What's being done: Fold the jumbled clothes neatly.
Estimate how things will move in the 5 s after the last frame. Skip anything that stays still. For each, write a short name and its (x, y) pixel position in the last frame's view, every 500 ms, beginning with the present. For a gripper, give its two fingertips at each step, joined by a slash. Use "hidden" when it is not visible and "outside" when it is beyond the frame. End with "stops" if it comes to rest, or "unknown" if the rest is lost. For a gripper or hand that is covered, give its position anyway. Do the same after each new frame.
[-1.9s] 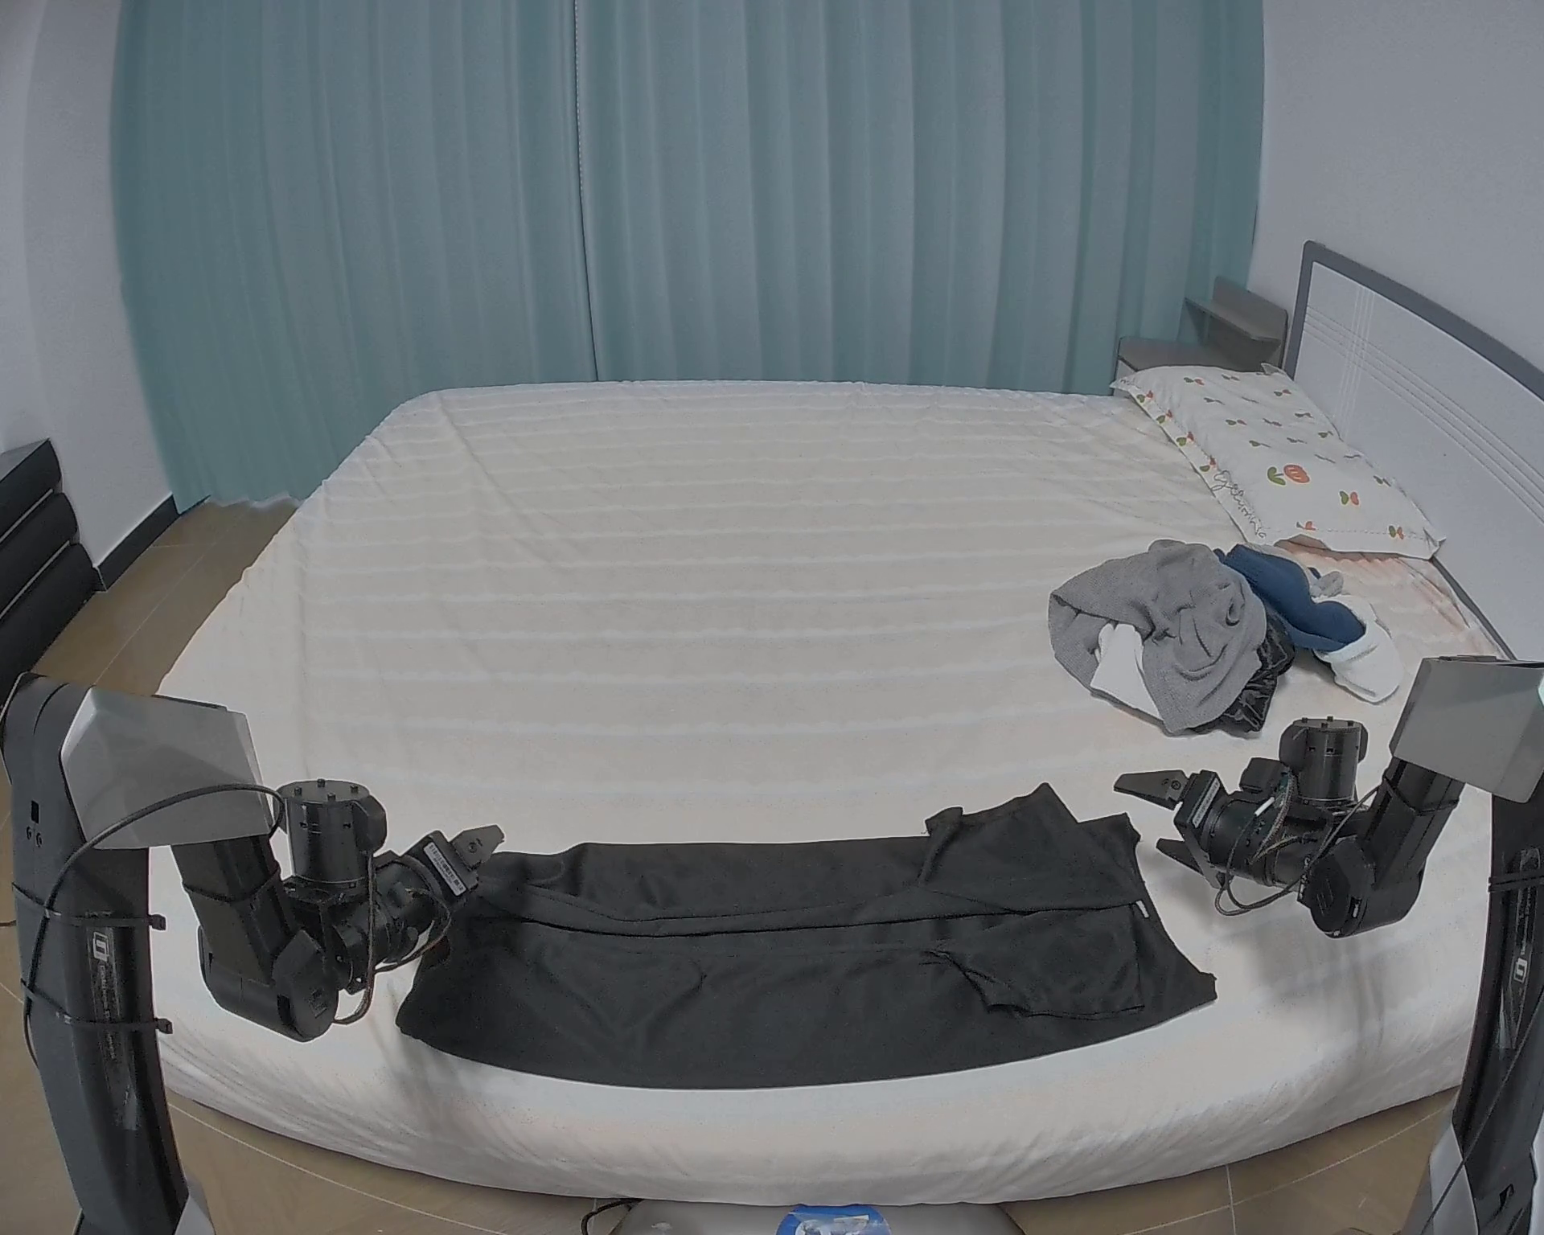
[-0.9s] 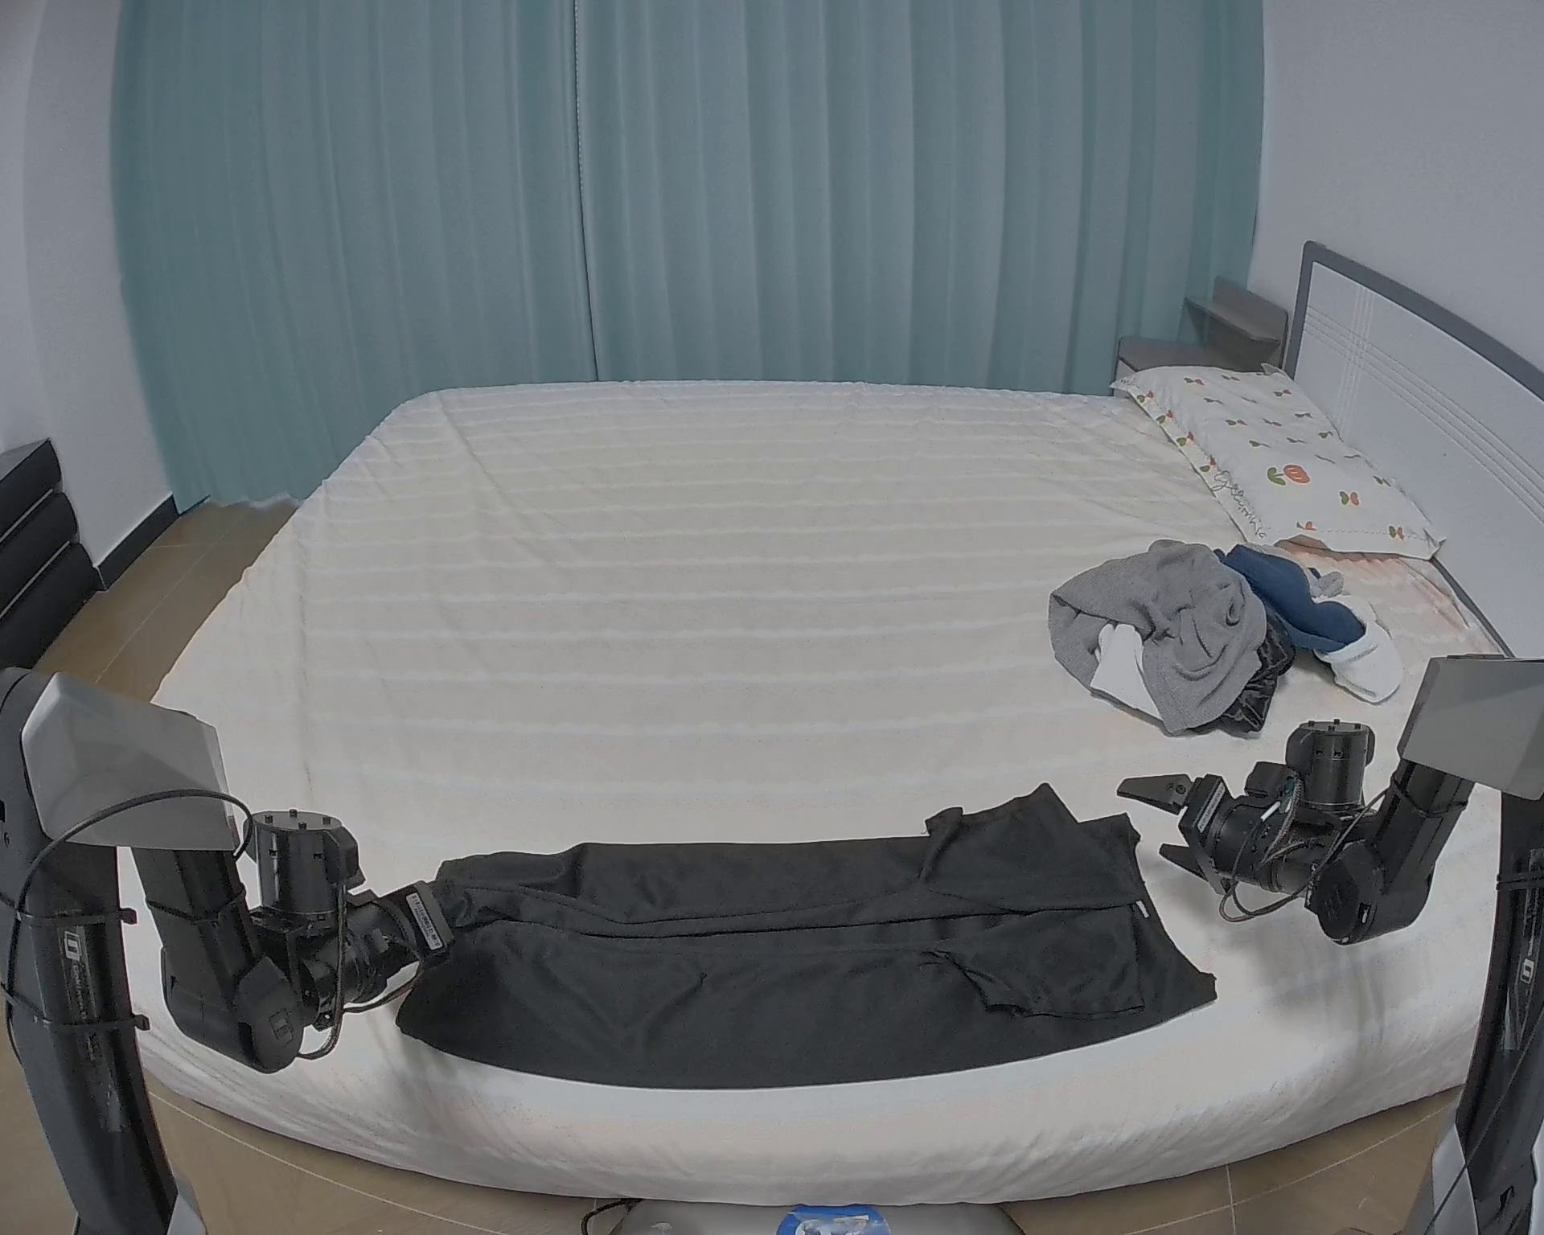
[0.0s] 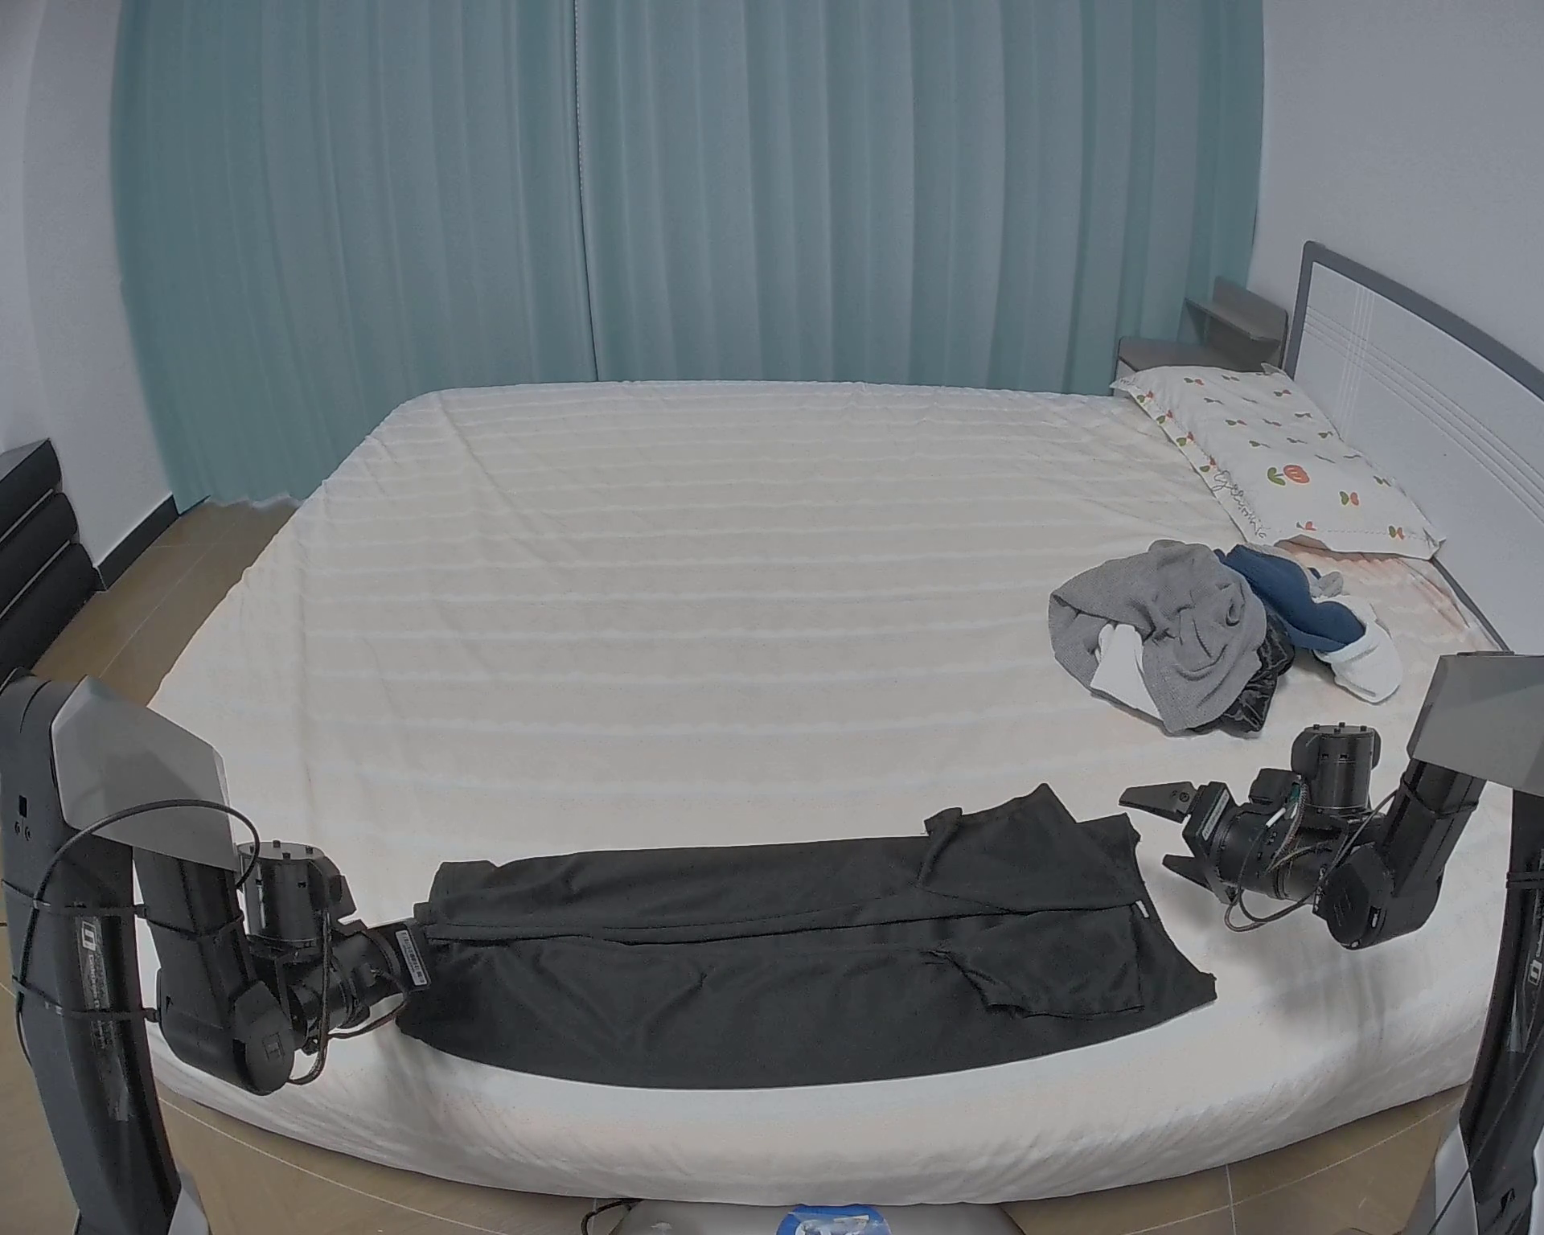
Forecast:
robot's left gripper: (412, 933)/(417, 932) (379, 924)/(458, 886) (375, 905)/(451, 862) (376, 905)/(452, 862) (374, 899)/(449, 855) (373, 884)/(442, 832) (389, 857)/(453, 796) (436, 800)/(486, 722) (499, 879)/(568, 815) (492, 944)/(577, 904) (451, 904)/(533, 859)
robot's right gripper: (1127, 788)/(1168, 849) (1101, 808)/(1147, 869) (1095, 831)/(1149, 883) (1089, 842)/(1134, 879) (1138, 848)/(1141, 851) (1149, 884)/(1153, 887) (1125, 831)/(1179, 880) (1132, 800)/(1182, 857) stops

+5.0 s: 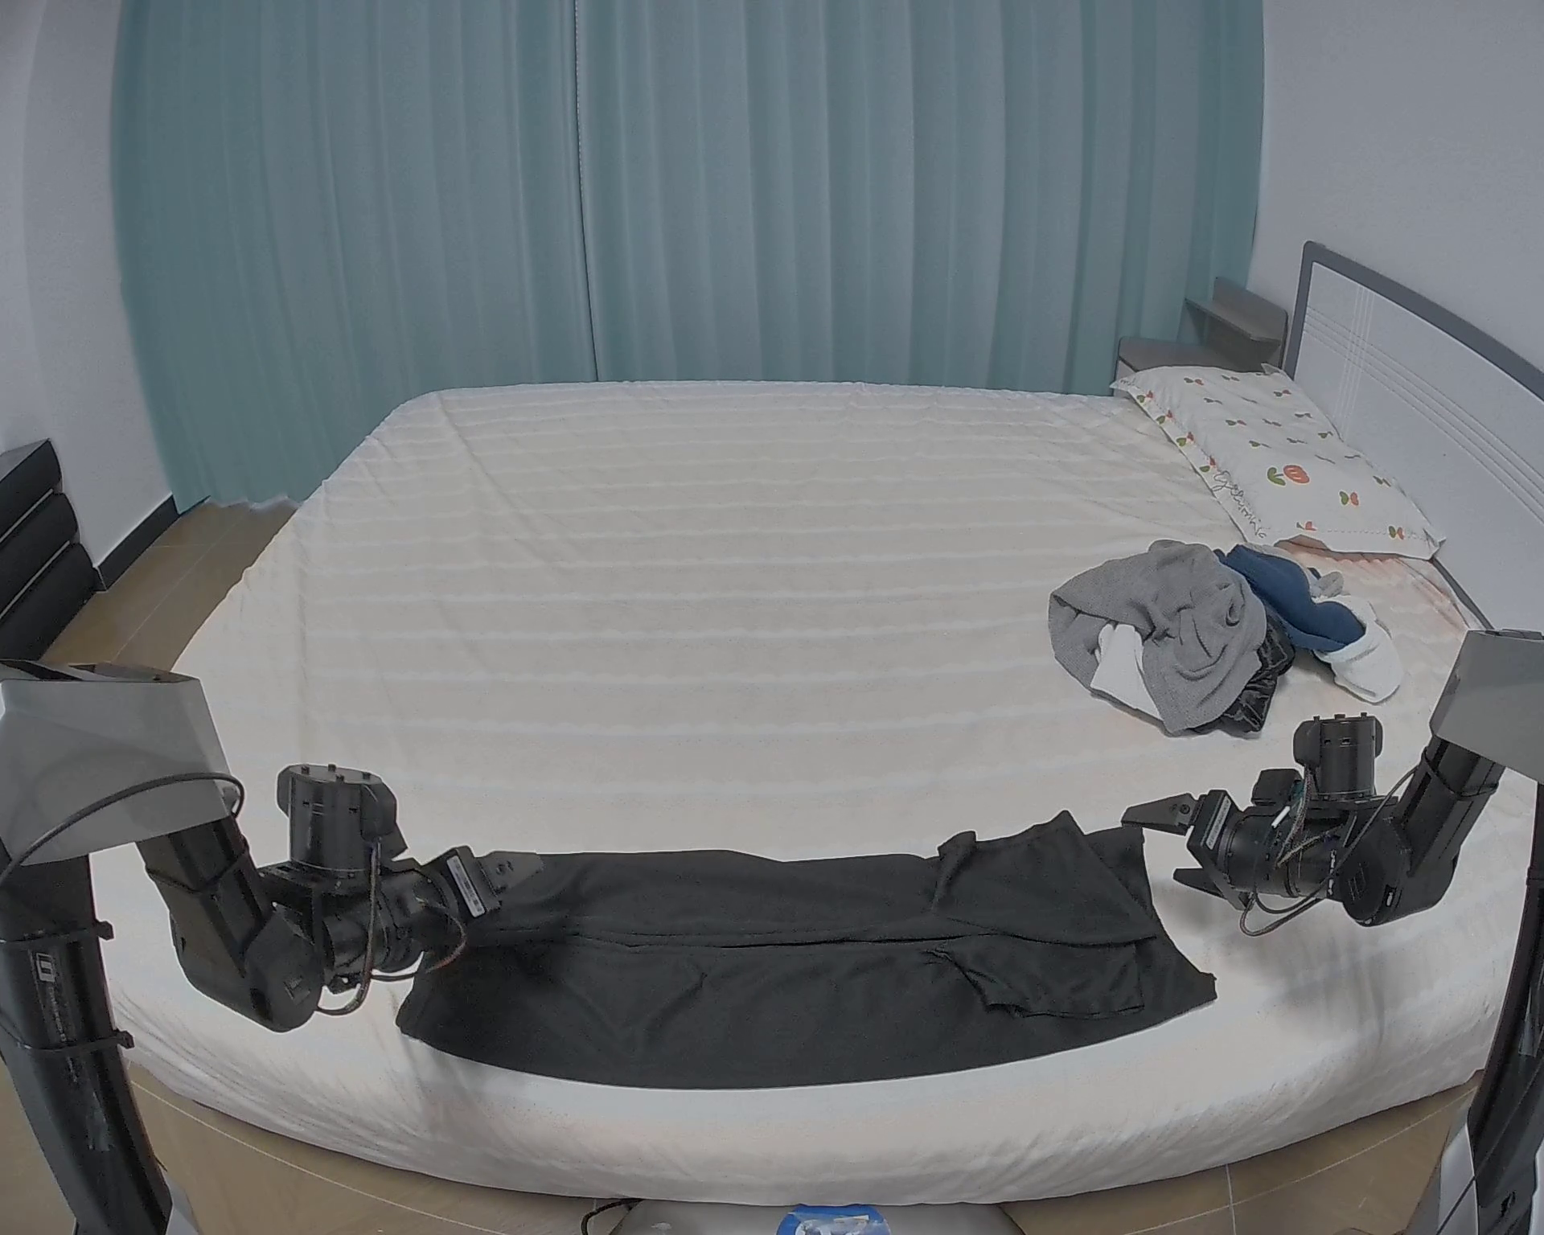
black T-shirt: (811, 960) (811, 960) (811, 960) (809, 957) (807, 952) (807, 949) (808, 946) (808, 946) (808, 947) (808, 945) (808, 927)
robot's left gripper: (451, 904)/(533, 859) (427, 861)/(498, 805) (431, 878)/(500, 824) (457, 849)/(471, 837) (436, 817)/(438, 813) (436, 819)/(439, 816) (435, 819)/(438, 815) (435, 820)/(438, 817) (415, 848)/(459, 793) (393, 830)/(446, 758) (395, 897)/(451, 826)
robot's right gripper: (1131, 807)/(1180, 863) (1130, 807)/(1179, 864) (1129, 807)/(1178, 864) (1121, 802)/(1170, 858) (1103, 785)/(1149, 846) (1098, 797)/(1134, 842) (1135, 795)/(1137, 799) (1135, 792)/(1137, 795) (1117, 771)/(1159, 830) (1146, 740)/(1187, 807) (1172, 789)/(1212, 859)

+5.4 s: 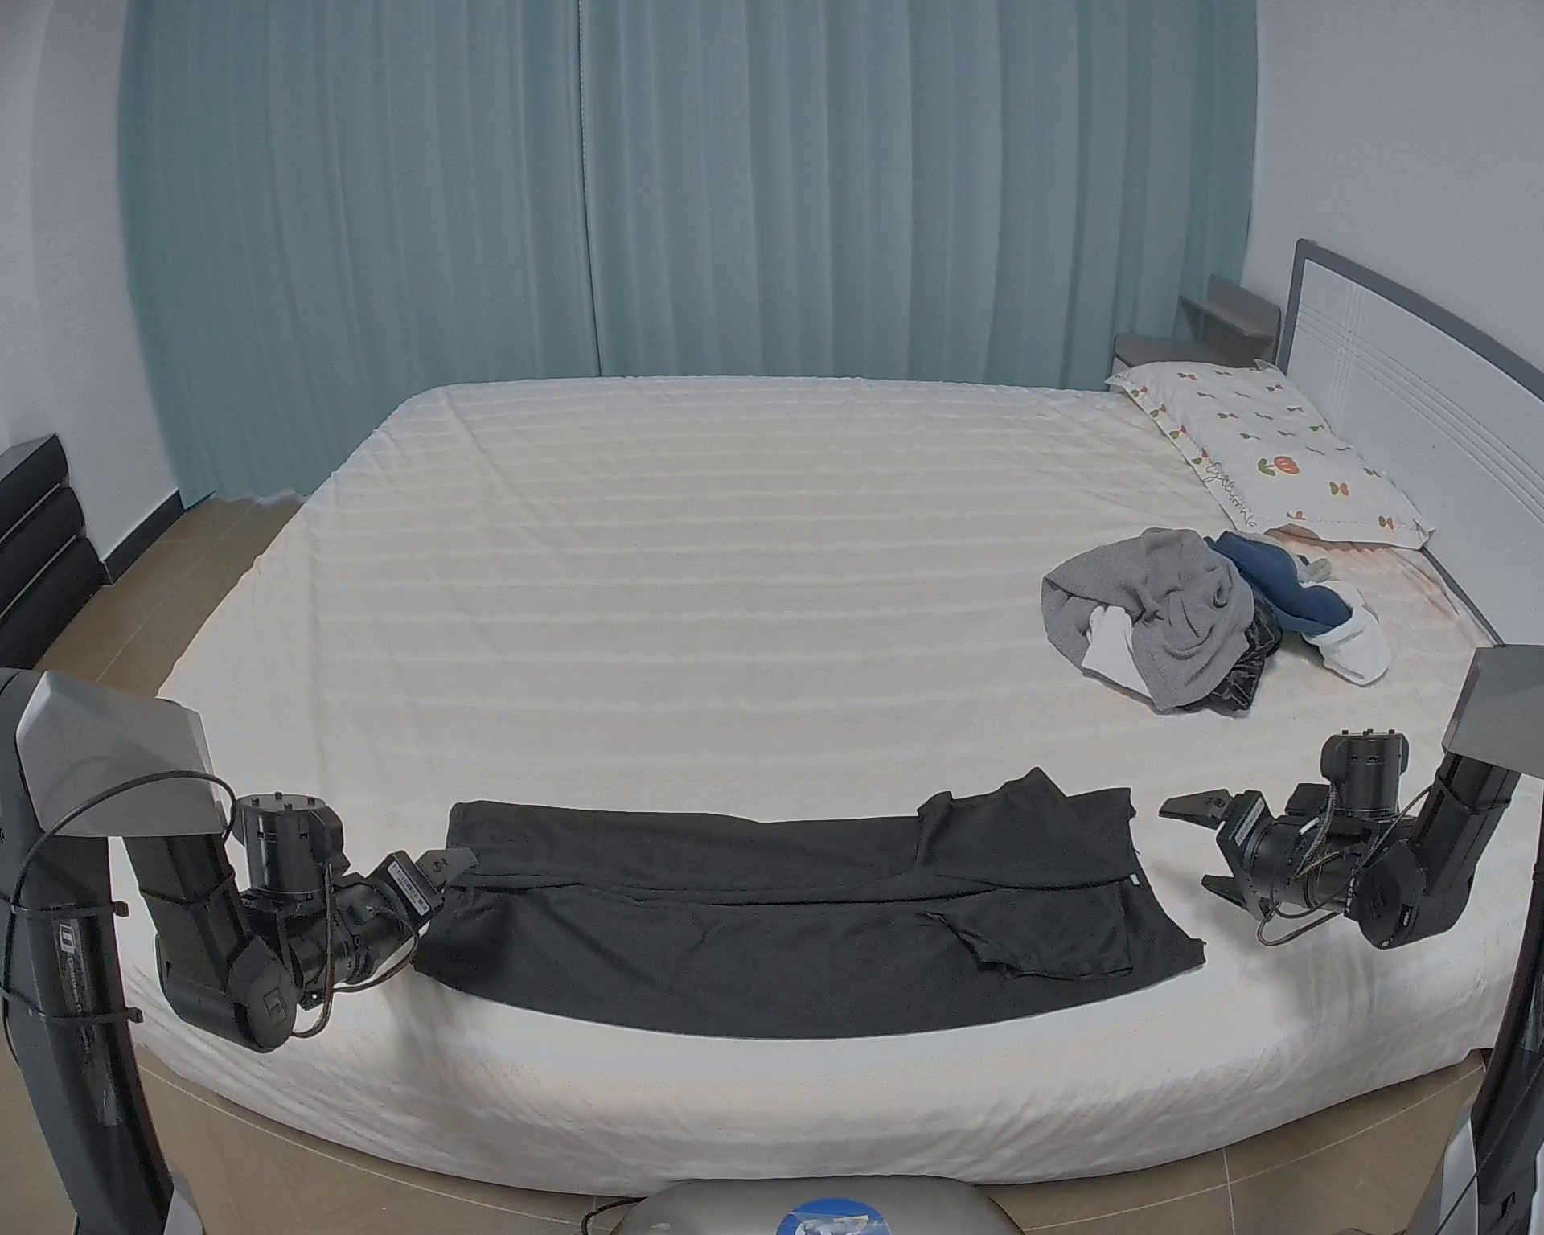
robot's left gripper: (406, 916)/(470, 856) (428, 929)/(499, 881) (438, 953)/(442, 950) (418, 960)/(422, 958) (379, 935)/(450, 887) (418, 874)/(490, 826) (441, 884)/(521, 853) (439, 883)/(521, 853) (478, 870)/(485, 867) (455, 860)/(463, 857) (440, 868)/(522, 836)

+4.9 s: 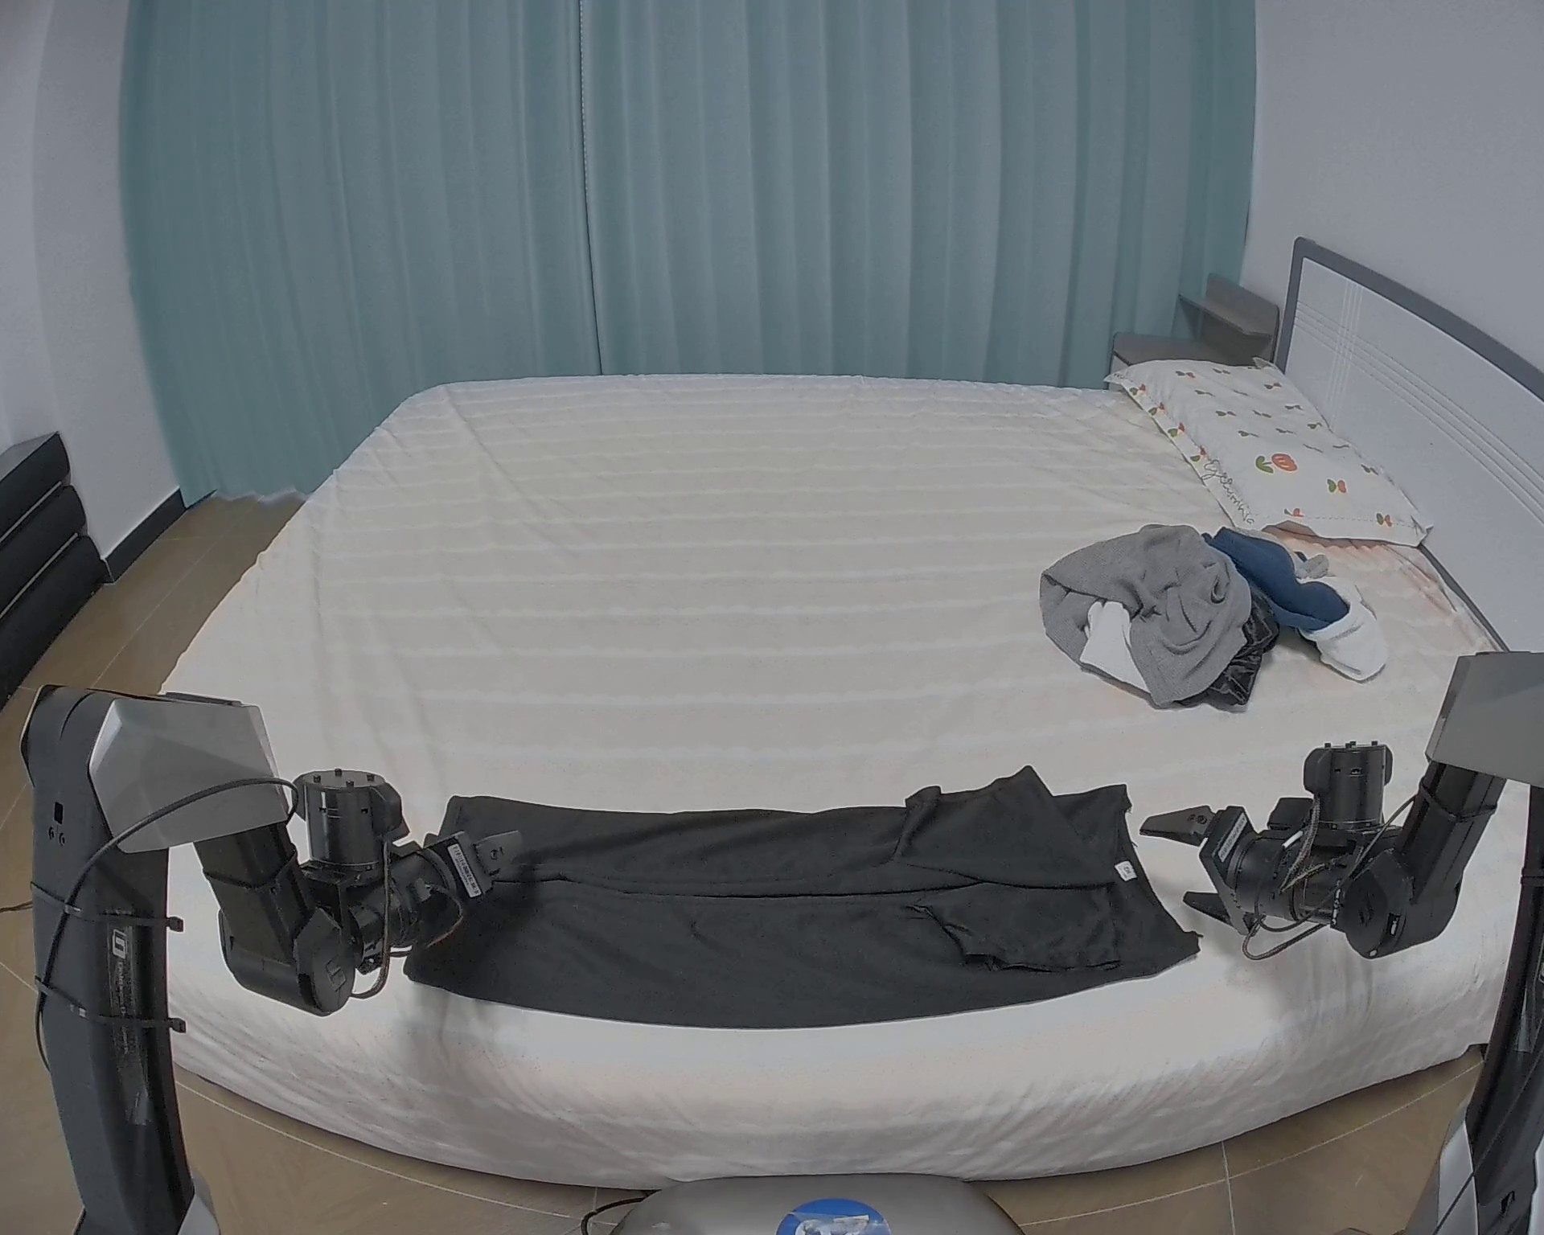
black T-shirt: (801, 905) (801, 905) (801, 902) (789, 899) (777, 896) (770, 876) (776, 870) (763, 870) (719, 873) (675, 880) (642, 889)
robot's left gripper: (434, 870)/(515, 838) (468, 855)/(481, 850) (452, 846)/(458, 844) (418, 836)/(423, 834) (410, 827)/(415, 824) (423, 819)/(428, 816) (471, 810)/(477, 807) (551, 781)/(558, 778) (656, 765)/(664, 761) (722, 774)/(730, 771) (709, 793)/(804, 745)
robot's right gripper: (1150, 817)/(1190, 885) (1150, 817)/(1191, 885) (1156, 807)/(1194, 879) (1174, 784)/(1207, 859) (1176, 782)/(1209, 857) (1175, 783)/(1208, 858) (1175, 783)/(1207, 859) (1171, 788)/(1204, 864) stops

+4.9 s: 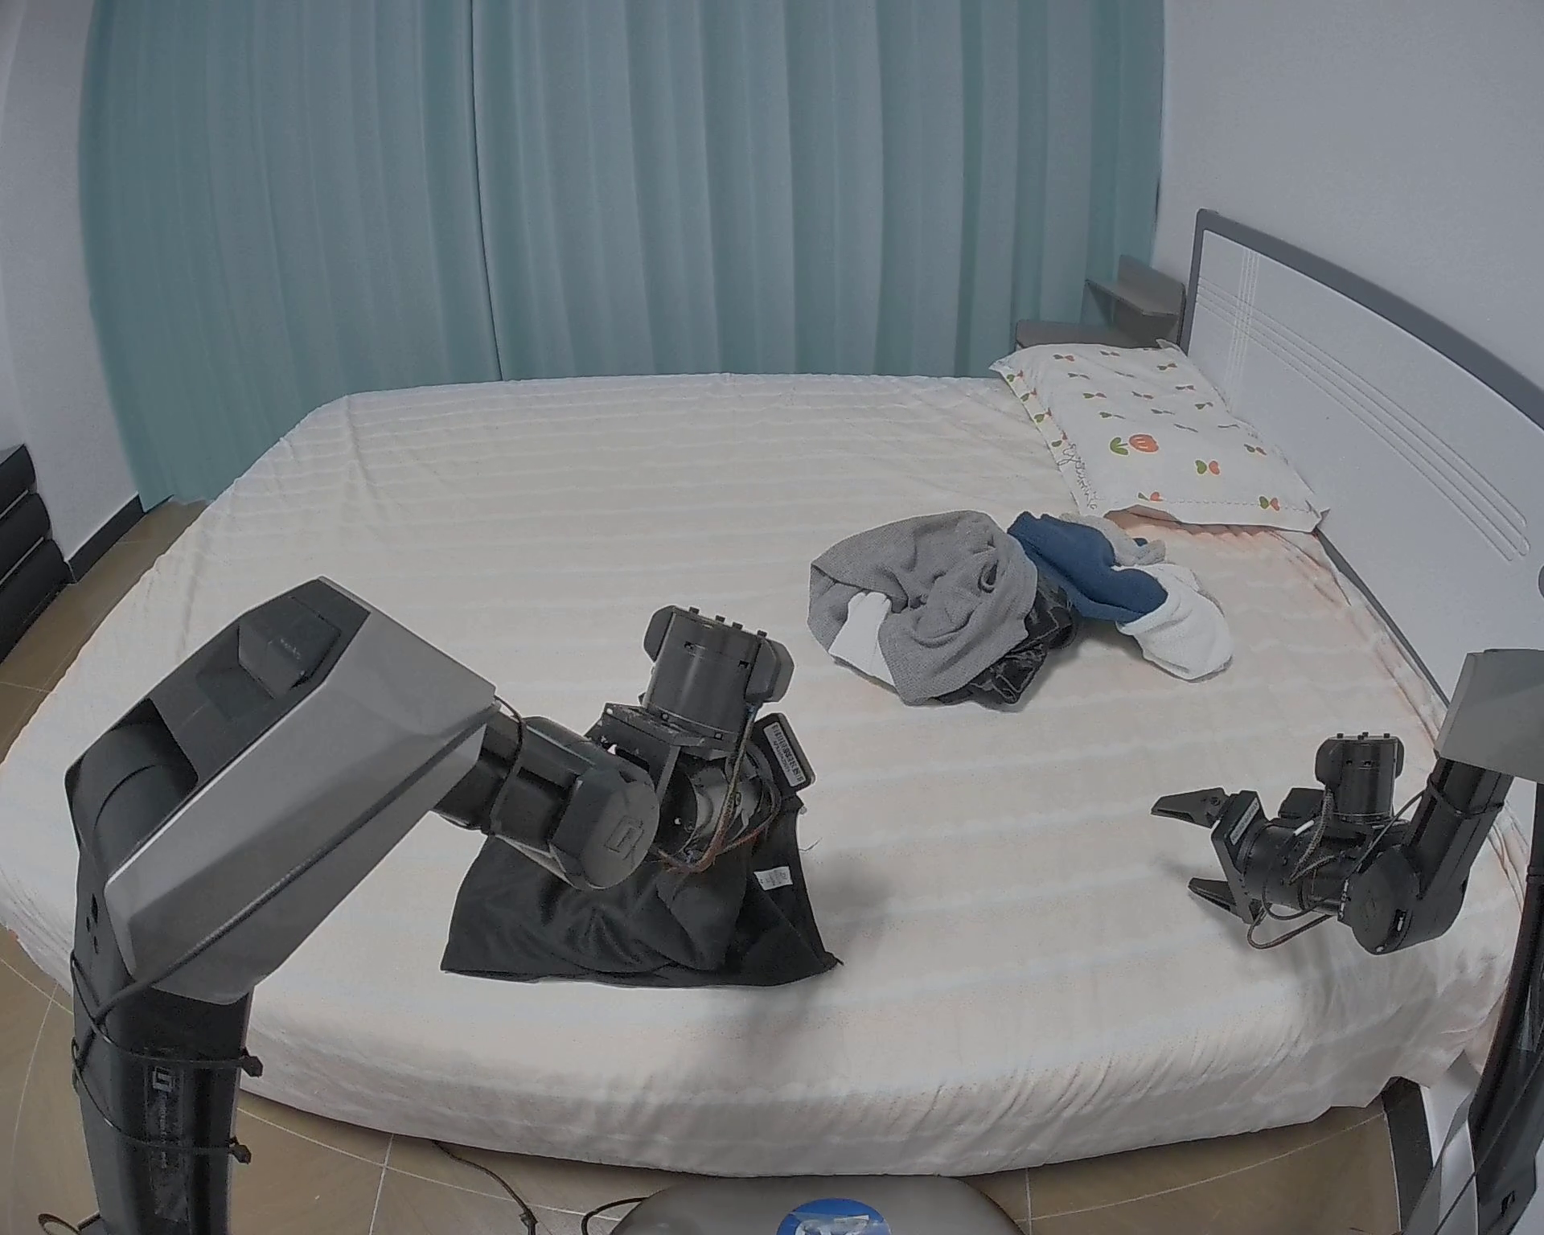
black T-shirt: (642, 888) (643, 892) (645, 889) (649, 889) (655, 891) (678, 893) (743, 893) (844, 893) (857, 903) stops
robot's left gripper: (726, 783)/(787, 752) (718, 767)/(820, 699) (755, 764)/(841, 681) (767, 762)/(835, 661) (652, 811)/(714, 711) (537, 835)/(575, 732) (502, 859)/(535, 757) stops
robot's right gripper: (1163, 797)/(1197, 872) (1163, 800)/(1197, 874) (1162, 802)/(1196, 876) (1158, 806)/(1193, 880) (1157, 804)/(1193, 878) (1072, 816)/(1128, 880) (934, 821)/(1028, 863) (907, 856)/(1018, 867) (963, 901)/(1073, 897) (1009, 876)/(1109, 885) (1071, 941)/(1164, 938)

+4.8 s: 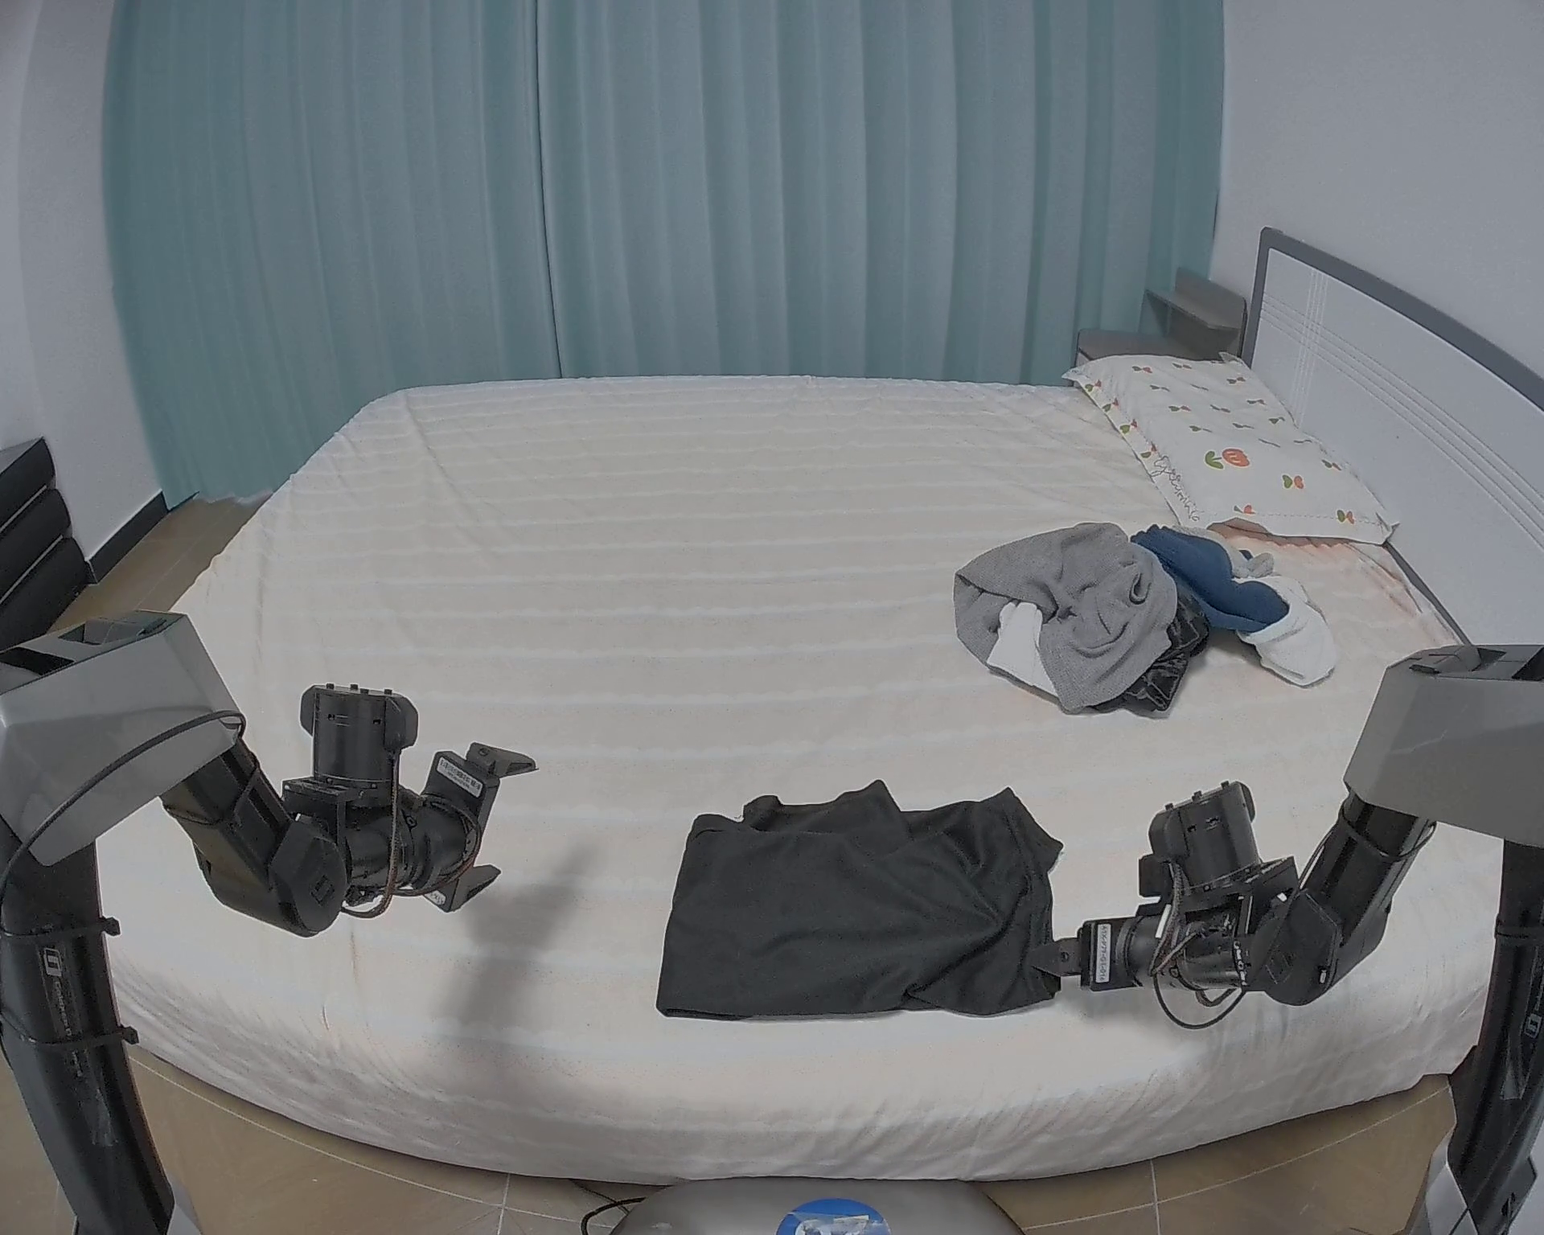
robot's right gripper: (1043, 940)/(1140, 935) (1065, 875)/(1152, 887) (994, 761)/(1070, 805) (987, 780)/(1014, 798) (1035, 763)/(1039, 766) (1018, 753)/(1065, 800) (1029, 854)/(1094, 900) (1029, 940)/(1049, 947) (1073, 965)/(1077, 966) (1079, 964)/(1103, 968) (1044, 808)/(1106, 848)

